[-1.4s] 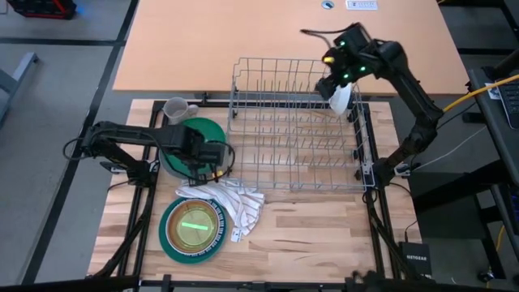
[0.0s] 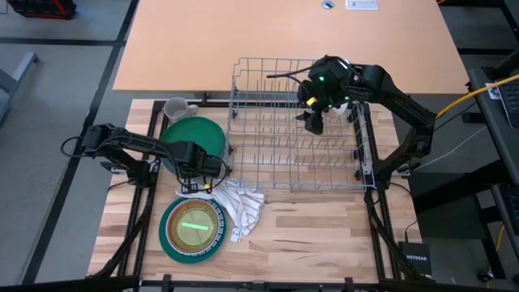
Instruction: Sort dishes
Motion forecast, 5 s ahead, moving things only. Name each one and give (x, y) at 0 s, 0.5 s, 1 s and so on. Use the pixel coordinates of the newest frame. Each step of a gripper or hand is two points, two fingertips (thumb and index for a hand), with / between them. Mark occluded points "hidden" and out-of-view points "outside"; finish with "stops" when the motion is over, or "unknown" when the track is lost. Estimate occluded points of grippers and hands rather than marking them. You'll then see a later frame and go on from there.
dark green plate: (193, 144) (201, 145) (209, 146) (217, 147) (225, 148) (232, 148) (235, 149) (235, 144) (234, 136) (234, 137) (238, 126)
robot's left gripper: (189, 169)/(189, 170) (190, 168)/(190, 168) (200, 174)/(200, 174) (205, 177)/(205, 177) (209, 178)/(209, 178) (211, 176)/(211, 176) (211, 174)/(211, 174) (215, 148)/(214, 154) (214, 133)/(214, 143) (217, 143)/(218, 153) (215, 132)/(218, 142)
robot's right gripper: (296, 118)/(298, 104) (292, 116)/(292, 100) (279, 127)/(275, 112) (263, 145)/(253, 131) (256, 152)/(246, 139) (254, 153)/(245, 140) (257, 152)/(252, 147) (258, 148)/(256, 146) (259, 140)/(258, 138) (259, 142)/(258, 139) (263, 132)/(262, 129)

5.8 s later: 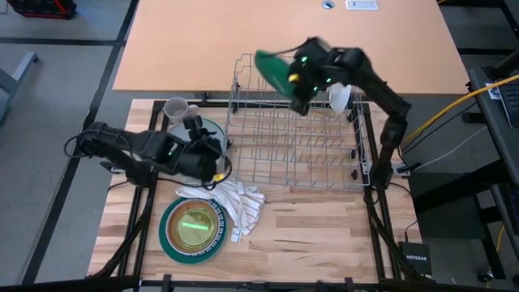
dark green plate: (277, 75) (294, 73) (312, 72) (327, 72) (329, 73) stops
robot's left gripper: (216, 132)/(219, 142) (234, 141)/(234, 148) (234, 143)/(235, 150) stops
robot's right gripper: (291, 95)/(292, 93) (314, 67)/(316, 66) (324, 70)/(326, 70) (321, 77)/(323, 78) (323, 81)/(329, 81) (325, 81)/(332, 81) (330, 84)/(338, 83) (330, 82)/(337, 82) (334, 81)/(342, 81) (327, 81)/(335, 81) (331, 82)/(340, 80)

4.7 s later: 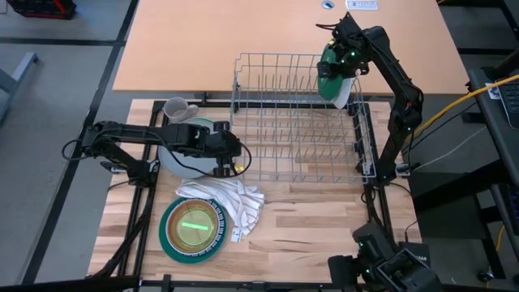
dark green plate: (332, 71) (332, 74) (332, 77) (332, 80) (334, 81) stops
robot's left gripper: (236, 147)/(236, 153) (236, 147)/(236, 153) (236, 147)/(236, 153) (236, 147)/(236, 153) (235, 146)/(235, 153) (217, 152)/(217, 158) (203, 164)/(205, 170) (195, 175)/(196, 181) (192, 172)/(193, 178) (191, 173)/(192, 174) (195, 172)/(195, 172)
robot's right gripper: (329, 80)/(336, 79) (332, 84)/(343, 82) (335, 77)/(347, 74) (336, 79)/(349, 75) (337, 55)/(350, 52) (296, 82)/(305, 72) (260, 127)/(258, 112) (266, 129)/(263, 114) (267, 129)/(264, 114) (266, 131)/(263, 116) (260, 140)/(256, 125)

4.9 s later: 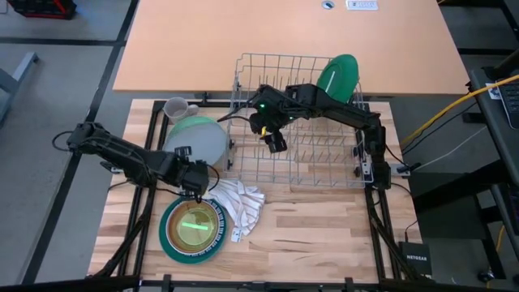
gray plate: (195, 148) (195, 147) (202, 146) (209, 145) (212, 144) (211, 144) (209, 139) (208, 129) (206, 119) (240, 91) (289, 59)
robot's left gripper: (195, 172)/(195, 172) (186, 172)/(186, 172) (190, 170)/(190, 170) (194, 169)/(194, 169) (194, 168)/(194, 168) (194, 168)/(193, 168) (192, 163)/(193, 167) (195, 144)/(195, 152) (188, 114)/(191, 123) (176, 107)/(180, 116) (178, 108)/(182, 116)
robot's right gripper: (261, 139)/(257, 124) (253, 142)/(247, 128) (242, 153)/(233, 140) (234, 161)/(225, 148) (229, 158)/(223, 145) (223, 152)/(222, 149) (221, 149)/(220, 148) (221, 139)/(221, 137) (228, 119)/(228, 118) (258, 79)/(259, 79) (301, 70)/(301, 69)

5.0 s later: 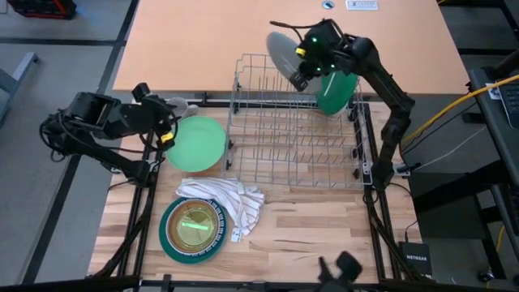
gray plate: (288, 58) (297, 62) (307, 66) (315, 69) (320, 64) (322, 65) (321, 66) (319, 70) (317, 77) (314, 82) (314, 82)
robot's left gripper: (178, 108)/(182, 116) (188, 113)/(192, 121) (198, 118)/(202, 126) stops
robot's right gripper: (299, 69)/(300, 68) (314, 61)/(315, 61) (318, 64)/(319, 64) (314, 66)/(315, 66) (319, 63)/(320, 63) (320, 64)/(321, 64) (320, 63)/(320, 63) (319, 64)/(320, 64) (317, 75)/(318, 75) (312, 83)/(316, 83) (314, 77)/(322, 78)

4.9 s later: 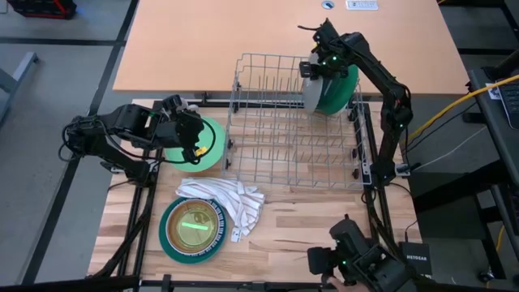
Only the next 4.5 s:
operator's hand: (328, 278)/(356, 275) (352, 272)/(379, 270) (367, 274)/(394, 273) outside outside outside outside outside outside outside
robot's left gripper: (199, 119)/(203, 127) (199, 119)/(203, 127) (200, 119)/(203, 128) (200, 142)/(202, 150) (201, 170)/(202, 177) (199, 170)/(201, 177) (196, 167)/(198, 172) (197, 169)/(197, 169) (188, 174)/(188, 174) (192, 175)/(192, 175)
robot's right gripper: (311, 79)/(318, 79) (327, 71)/(334, 71) (339, 53)/(348, 51) (313, 69)/(319, 64) (287, 103)/(288, 95) (281, 118)/(281, 109) (281, 118)/(281, 108) (281, 123)/(280, 114) (264, 134)/(260, 125) (245, 143)/(240, 134)

